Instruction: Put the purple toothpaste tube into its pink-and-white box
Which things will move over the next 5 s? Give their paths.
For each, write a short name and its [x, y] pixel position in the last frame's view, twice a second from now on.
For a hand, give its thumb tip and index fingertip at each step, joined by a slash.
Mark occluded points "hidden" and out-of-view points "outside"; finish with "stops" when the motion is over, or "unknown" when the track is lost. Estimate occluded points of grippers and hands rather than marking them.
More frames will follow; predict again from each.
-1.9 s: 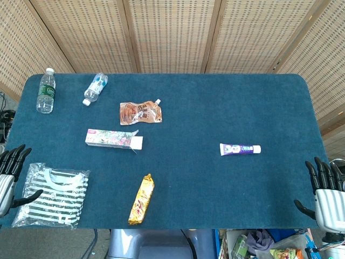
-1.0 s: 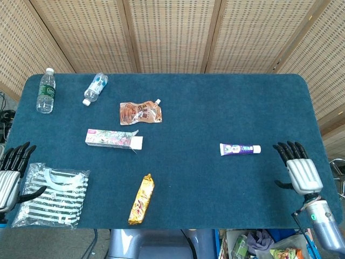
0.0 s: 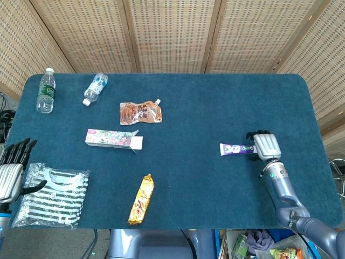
purple toothpaste tube: [240, 149] [239, 149] [241, 148] [243, 150] [237, 156] [241, 159] [245, 159] [245, 160] [246, 160] [243, 159] [234, 155]
pink-and-white toothpaste box: [113, 139] [113, 139] [113, 139] [113, 139] [113, 139] [113, 139] [113, 139] [112, 140] [113, 140] [129, 130] [160, 126]
left robot hand: [46, 181]/[36, 141] [46, 180]/[36, 140] [45, 180]/[35, 140] [49, 180]/[40, 140] [65, 157]/[68, 118] [89, 150]/[102, 117] [100, 153]/[115, 124] [108, 153]/[120, 130] [114, 150]/[123, 131] [127, 139]/[139, 121] [155, 135]/[172, 118]
right robot hand: [249, 157]/[246, 137] [245, 154]/[242, 139] [246, 153]/[245, 142] [249, 155]/[248, 145] [243, 161]/[241, 149] [248, 164]/[246, 153] [251, 165]/[250, 154] [251, 165]/[250, 154] [252, 166]/[251, 155] [249, 165]/[249, 154] [241, 162]/[241, 150]

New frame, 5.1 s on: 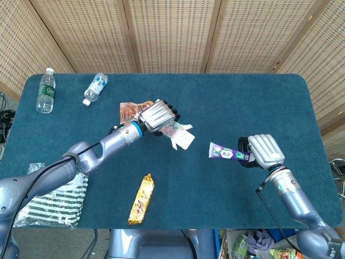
purple toothpaste tube: [232, 154] [225, 150] [224, 149] [220, 149] [219, 148] [218, 144] [213, 143] [209, 141] [205, 140] hidden hidden
pink-and-white toothpaste box: [167, 126] [181, 129] [184, 130] [187, 130] [188, 132] [189, 132] [190, 131] [193, 132] [200, 135] [200, 136] [179, 130]
left robot hand: [162, 134]/[180, 118] [176, 138]/[195, 122] [180, 140]/[200, 124] [184, 140]/[203, 124] [186, 142]/[206, 126] [187, 142]/[206, 125] [188, 141]/[207, 123] [192, 143]/[210, 124] [197, 145]/[211, 124] [198, 145]/[207, 122] [176, 139]/[184, 117]
right robot hand: [239, 161]/[239, 149] [232, 157]/[233, 145] [231, 156]/[232, 144] [228, 156]/[228, 143] [226, 155]/[226, 142] [226, 152]/[227, 139] [222, 152]/[222, 139] [217, 151]/[217, 132] [219, 151]/[215, 107] [240, 140]/[239, 94] [279, 141]/[285, 97]

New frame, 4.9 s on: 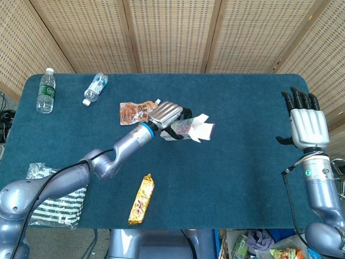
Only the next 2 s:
pink-and-white toothpaste box: [186, 129] [150, 135] [139, 142] stops
left robot hand: [183, 138]/[191, 115] [147, 142]/[158, 122] [135, 148]/[149, 124] [116, 147]/[127, 113] [65, 152]/[59, 112]
right robot hand: [277, 138]/[282, 92] [291, 155]/[295, 116] [292, 162]/[296, 124] [291, 167]/[294, 129] [291, 178]/[294, 140]

